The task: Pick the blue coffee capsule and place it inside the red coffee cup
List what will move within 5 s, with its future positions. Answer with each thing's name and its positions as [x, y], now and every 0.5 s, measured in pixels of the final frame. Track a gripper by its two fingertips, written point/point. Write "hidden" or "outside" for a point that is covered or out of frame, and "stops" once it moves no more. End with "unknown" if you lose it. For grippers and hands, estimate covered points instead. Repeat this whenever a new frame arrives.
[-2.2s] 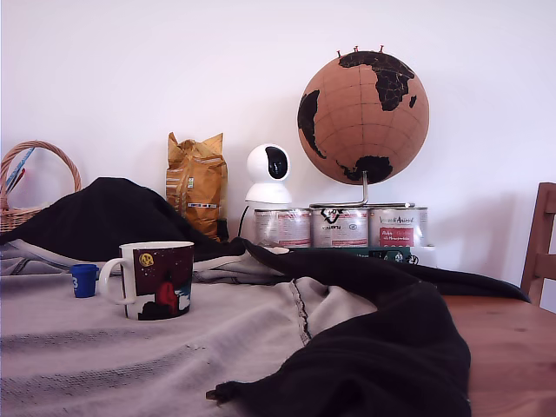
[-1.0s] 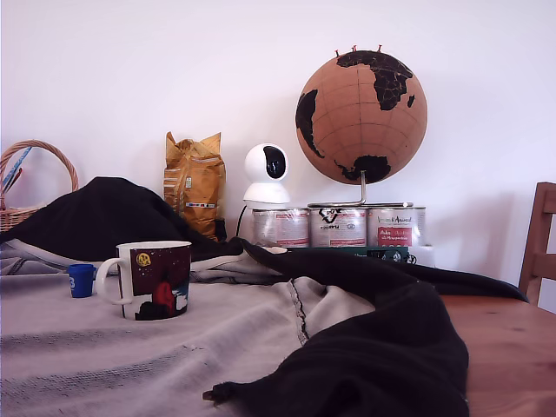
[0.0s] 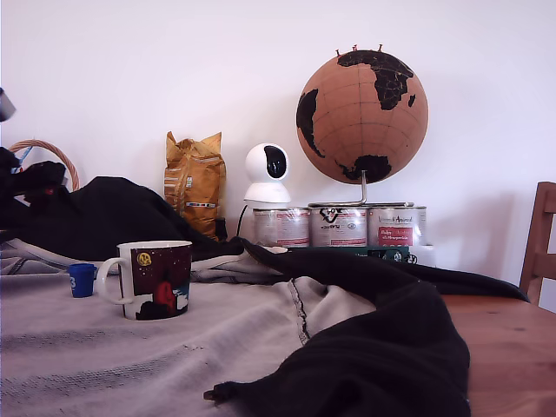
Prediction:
blue coffee capsule: [82, 281] [82, 281] [82, 281] [82, 281] [82, 281] [93, 279] [100, 278] stops
black robot gripper: [49, 239]/[78, 215] [71, 240]/[98, 217] [71, 261]/[99, 247] [65, 273]/[95, 266] [64, 278]/[94, 275] [73, 267]/[96, 261] [75, 259]/[98, 251] [71, 258]/[100, 248] [77, 258]/[107, 248] [75, 271]/[103, 267] [86, 276]/[110, 273]

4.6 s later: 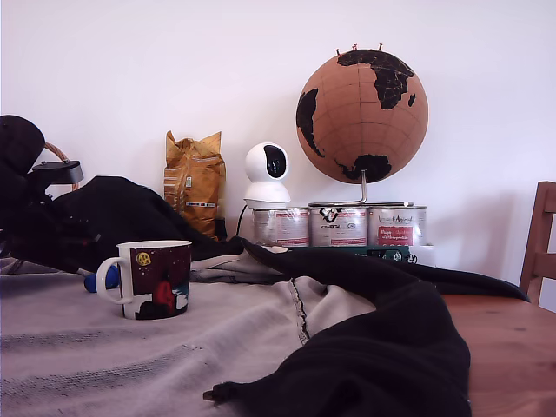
blue coffee capsule: [102, 279] [104, 279] [105, 279] [105, 279] [104, 279] [105, 279] [114, 279] hidden hidden hidden [182, 169]
black robot gripper: [75, 273]/[102, 270] [89, 277]/[112, 273] [95, 264]/[116, 258] [94, 257]/[115, 251] [82, 264]/[110, 260] [89, 278]/[120, 273] [106, 289]/[125, 283] [115, 287]/[127, 281] [121, 279]/[132, 274] [135, 228]/[149, 222] [162, 180]/[182, 173]

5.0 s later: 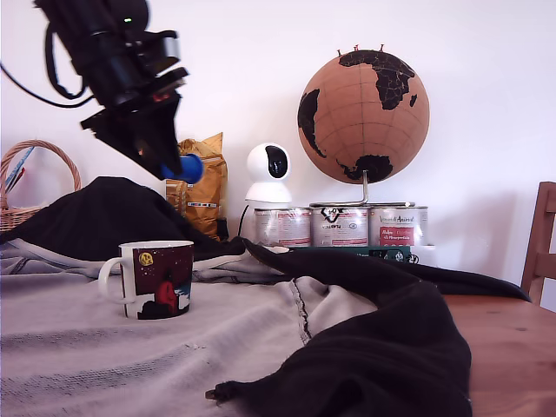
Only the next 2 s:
blue coffee capsule: [182, 169] [162, 179] hidden hidden hidden
black robot gripper: [162, 180]/[182, 173] [141, 188]/[160, 182] [122, 191]/[153, 188] [80, 118]/[100, 114] [38, 45]/[48, 41]

